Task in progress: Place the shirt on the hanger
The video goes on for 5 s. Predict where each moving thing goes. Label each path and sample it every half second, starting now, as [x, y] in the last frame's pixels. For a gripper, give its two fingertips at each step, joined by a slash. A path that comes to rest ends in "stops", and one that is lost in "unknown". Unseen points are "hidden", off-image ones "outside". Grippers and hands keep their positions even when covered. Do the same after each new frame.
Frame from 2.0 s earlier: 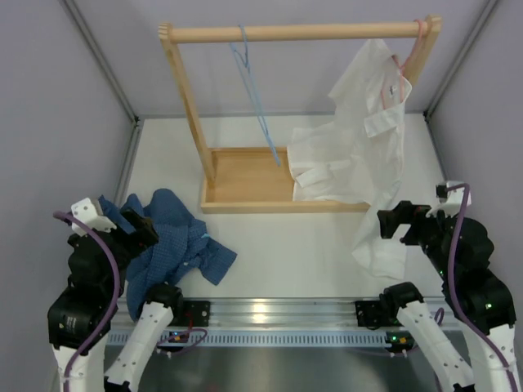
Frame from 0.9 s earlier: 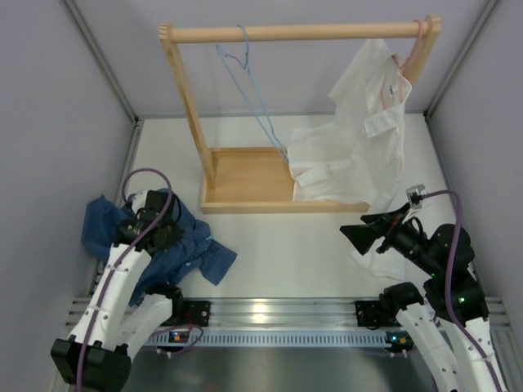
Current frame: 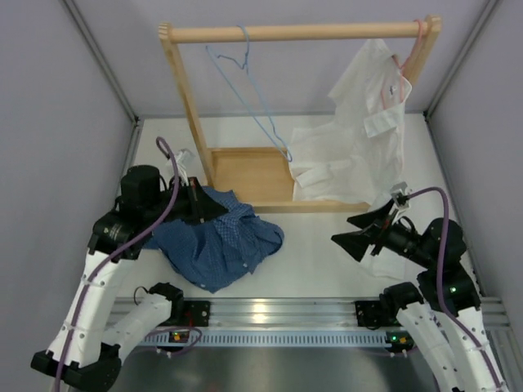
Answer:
blue checked shirt: [214, 240] [201, 234] [206, 236] [206, 237] [205, 237] [223, 217] [240, 223] [249, 249] stops
robot's left gripper: [225, 209]/[225, 209] [154, 210]/[154, 210] [173, 219]/[173, 219] [174, 223]/[174, 223] [171, 220]/[171, 220] [174, 212]/[174, 212] [172, 182]/[172, 182] [128, 218]/[158, 200] [183, 233]/[209, 226] [199, 241]/[221, 236] [197, 239]/[218, 233]
robot's right gripper: [332, 235]/[347, 219] [305, 247]/[315, 234] [257, 230]/[270, 220] [235, 221]/[245, 216] [234, 237]/[239, 234] [266, 195]/[266, 194] [272, 174]/[273, 173] [222, 256]/[249, 238] [271, 242]/[290, 224] [273, 248]/[284, 236] [281, 217]/[281, 217]

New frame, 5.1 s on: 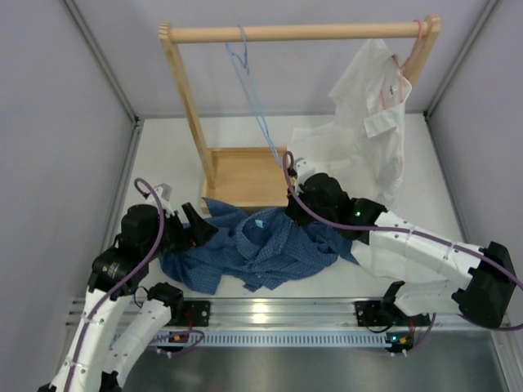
robot's left gripper: [194, 236]/[216, 229] [221, 224]/[250, 225] [241, 226]/[272, 224] [255, 224]/[274, 221] [248, 230]/[261, 227] [248, 224]/[248, 224] [221, 235]/[221, 235] [226, 234]/[226, 234] [226, 238]/[226, 238] [226, 241]/[226, 241] [228, 243]/[228, 243]
robot's right gripper: [286, 211]/[287, 211] [301, 209]/[302, 209] [304, 209]/[304, 209] [304, 210]/[304, 210] [304, 210]/[305, 209] [304, 210]/[305, 210] [289, 219]/[300, 214] [238, 158]/[271, 148] [215, 119]/[253, 111] [242, 124]/[266, 118] [280, 123]/[284, 122]

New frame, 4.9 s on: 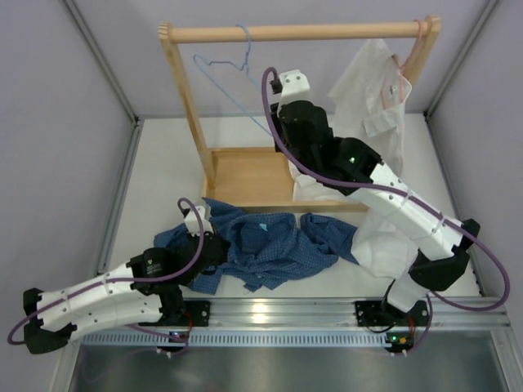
blue wire hanger: [242, 90] [253, 82] [248, 84] [268, 86] [267, 84] [274, 87] [308, 197] [305, 237] [290, 242] [279, 229] [265, 231]
robot's left gripper: [228, 243]/[228, 243] [228, 244]/[228, 244] [229, 244]/[229, 244] [230, 245]/[230, 245] [231, 243]/[231, 243] [232, 241]/[232, 241] [221, 220]/[221, 220] [238, 216]/[238, 216] [255, 224]/[255, 224] [246, 217]/[246, 217] [247, 226]/[247, 226]
robot's right gripper: [277, 124]/[280, 123] [283, 124]/[287, 122] [275, 127]/[279, 125] [278, 122]/[279, 121] [282, 114]/[283, 113] [287, 109]/[288, 109] [336, 233]/[336, 233] [327, 261]/[327, 261] [308, 261]/[308, 261] [295, 246]/[296, 245] [284, 248]/[284, 248]

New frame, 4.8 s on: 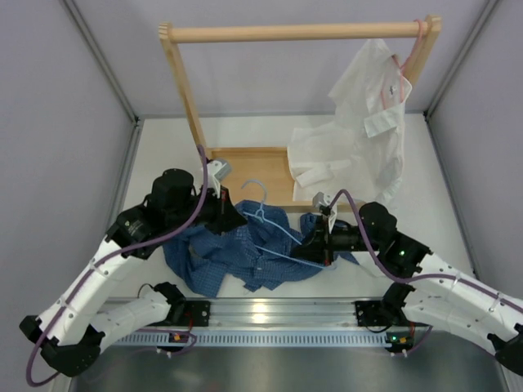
blue checked shirt: [249, 245] [247, 243] [244, 237] [246, 234] [247, 236] [244, 244] [244, 248] [242, 248] [238, 246] [239, 242] [240, 242]
blue wire hanger: [270, 235] [261, 226] [263, 220] [267, 220] [269, 226] [268, 238] [268, 243] [262, 236] [250, 217] [248, 203] [251, 201]
robot's left gripper: [246, 221]/[246, 221] [246, 222]/[246, 222] [259, 208]/[262, 211] [234, 173]/[253, 204] [267, 186]/[272, 218] [272, 209]/[268, 235] [271, 226]/[270, 231] [271, 226]/[270, 228] [246, 206]/[246, 207] [247, 190]/[248, 191] [251, 189]/[252, 190]
robot's right gripper: [289, 254]/[289, 253] [278, 241]/[278, 240] [279, 235]/[279, 234] [279, 227]/[280, 226] [288, 241]/[288, 240] [290, 254]/[290, 253] [291, 256]/[291, 255] [292, 263]/[292, 228] [310, 239]/[317, 235] [290, 246]/[292, 249] [279, 247]/[281, 250]

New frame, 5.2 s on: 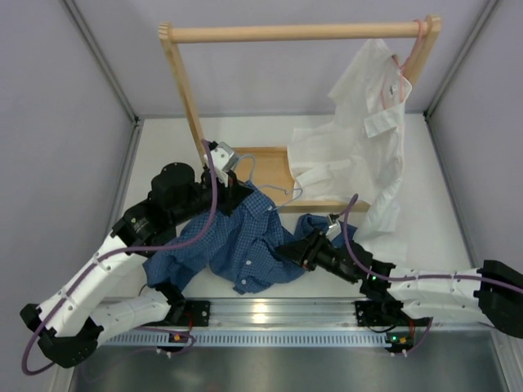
blue checked shirt: [240, 242] [241, 241] [242, 240] [246, 238] [249, 234] [249, 234] [249, 238] [249, 237] [250, 240] stops
blue wire hanger: [252, 201] [250, 202] [248, 203] [245, 206] [243, 206] [242, 206] [242, 208] [244, 205] [248, 211] [252, 214] [253, 213]
robot's left gripper: [251, 188]/[252, 189] [253, 190]/[254, 191] [242, 192]/[243, 193] [234, 206]/[235, 207] [229, 205]/[230, 205] [231, 208]/[232, 209] [230, 212]/[231, 213] [236, 204]/[237, 205] [242, 212]/[243, 212] [247, 213]/[248, 214] [246, 212]/[248, 213]
robot's right gripper: [276, 247]/[279, 250] [274, 243]/[274, 244] [296, 214]/[296, 214] [300, 190]/[301, 190] [298, 170]/[298, 170] [299, 172]/[299, 172] [305, 154]/[305, 154] [303, 186]/[310, 186] [296, 193]/[307, 194] [301, 192]/[309, 194] [304, 197]/[304, 197]

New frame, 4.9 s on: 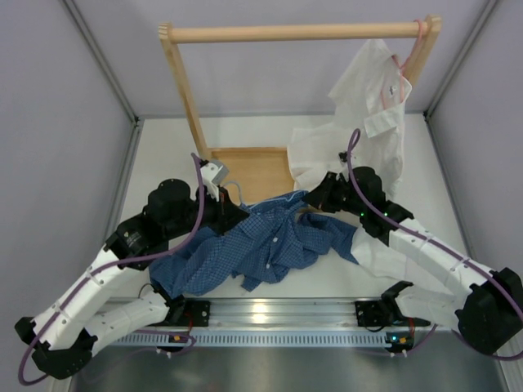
blue checked shirt: [250, 243] [251, 242] [253, 238] [253, 226] [248, 225] [249, 246] [256, 258] [258, 259] [259, 248] [265, 231] [271, 229]
blue wire hanger: [253, 213] [253, 212] [253, 211] [246, 192] [249, 188] [264, 225] [274, 245] [280, 249] [287, 234] [300, 217] [302, 216]
robot's left gripper: [247, 213]/[248, 213] [246, 213]/[247, 214] [245, 216]/[246, 217] [237, 192]/[238, 193] [244, 182]/[245, 183] [260, 211]/[261, 213] [277, 236]/[276, 237] [277, 241]/[277, 242] [245, 189]/[263, 217] [192, 196]/[220, 200] [198, 191]/[205, 190]
robot's right gripper: [303, 197]/[304, 198] [308, 195]/[308, 195] [304, 178]/[305, 179] [296, 181]/[296, 181] [274, 212]/[279, 210] [319, 248]/[326, 222] [279, 240]/[280, 220] [265, 226]/[265, 225] [278, 209]/[278, 208] [302, 175]/[302, 174] [305, 182]/[306, 181]

